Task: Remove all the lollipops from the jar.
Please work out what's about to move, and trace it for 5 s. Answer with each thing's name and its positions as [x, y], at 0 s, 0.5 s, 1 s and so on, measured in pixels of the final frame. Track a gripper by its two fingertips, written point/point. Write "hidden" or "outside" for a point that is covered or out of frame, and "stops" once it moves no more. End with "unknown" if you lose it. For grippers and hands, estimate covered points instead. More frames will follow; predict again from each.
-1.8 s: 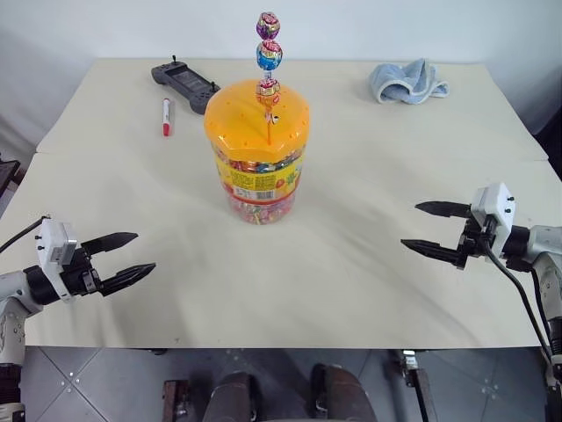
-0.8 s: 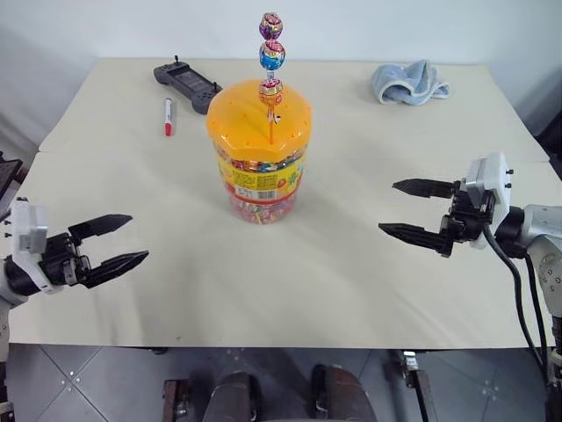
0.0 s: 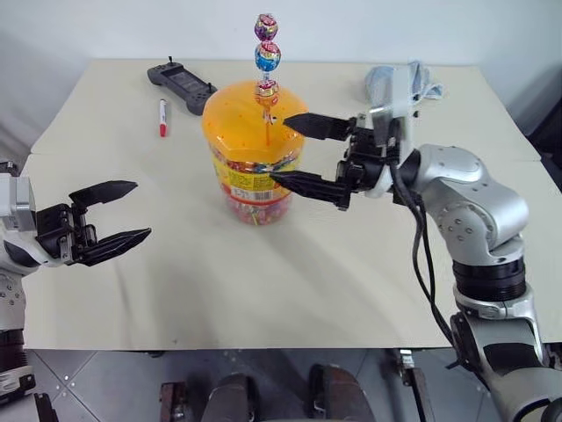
orange lollipop: [267, 107] [256, 113] [241, 102] [306, 126] [401, 166] [438, 211] [454, 219] [454, 214] [456, 213] hidden hidden
blue lollipop: [267, 74] [256, 76] [251, 81] [258, 83] [270, 84] [273, 83] [275, 83] [272, 83] [273, 83] [267, 83] [261, 83]
purple lollipop: [266, 44] [257, 44] [271, 51] [285, 54] [293, 55] [295, 54] [297, 55] [294, 54] [295, 54] [292, 54] [288, 54]
candy jar with orange lid: [256, 151] [248, 152] [254, 155] [262, 156] [270, 156] [271, 156] [273, 156] [271, 156] [272, 156] [268, 156] [265, 156]
left gripper: [138, 184]/[152, 229] [137, 183]/[153, 228] [136, 176]/[153, 222] [140, 174]/[155, 220] [146, 174]/[158, 220] [131, 160]/[141, 209] [119, 145]/[128, 196] [116, 136]/[126, 187] [127, 133]/[136, 184] [134, 137]/[144, 187] [131, 138]/[143, 189]
right gripper: [283, 121]/[269, 175] [254, 125]/[245, 162] [231, 111]/[228, 126] [299, 132]/[295, 139] [400, 169]/[390, 176] [439, 213]/[430, 217] [456, 224]/[446, 227] [463, 183]/[437, 201] [385, 135]/[360, 178] [292, 104]/[275, 156] [251, 90]/[243, 114]

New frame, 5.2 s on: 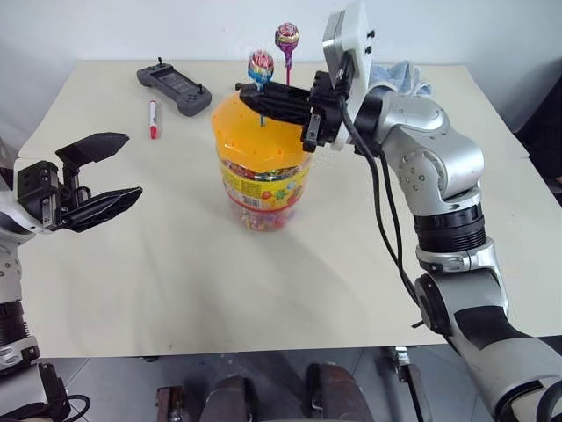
orange lollipop: hidden [453, 213] [456, 214] [460, 216] [463, 217] [463, 218] [457, 216] [449, 212] stops
blue lollipop: [261, 83] [338, 53] [423, 179] [456, 248] [444, 252] [443, 251] [439, 250] [432, 247] [432, 247] [430, 245] [428, 245]
purple lollipop: [288, 54] [291, 54] [295, 54] [303, 54] [307, 54] [310, 54] [303, 54] [305, 52] [373, 43] [399, 116] [393, 170]
candy jar with orange lid: [264, 156] [267, 156] [271, 156] [277, 156] [280, 156] [283, 155] [276, 156] [268, 156] [268, 156] [264, 156] [262, 156]
left gripper: [129, 137]/[142, 188] [134, 135]/[147, 188] [139, 142]/[149, 193] [138, 149]/[148, 198] [139, 149]/[148, 198] [140, 142]/[150, 192] [139, 135]/[152, 186] [138, 141]/[153, 193] [137, 139]/[150, 189] [138, 142]/[149, 192] [140, 155]/[151, 202]
right gripper: [241, 88]/[239, 95] [322, 51]/[315, 52] [414, 179]/[406, 182] [454, 241]/[441, 249] [453, 225]/[429, 244] [391, 135]/[369, 169] [310, 73]/[294, 100] [292, 52]/[286, 61] [364, 41]/[357, 47] [397, 114]/[389, 119] [398, 166]/[385, 175]

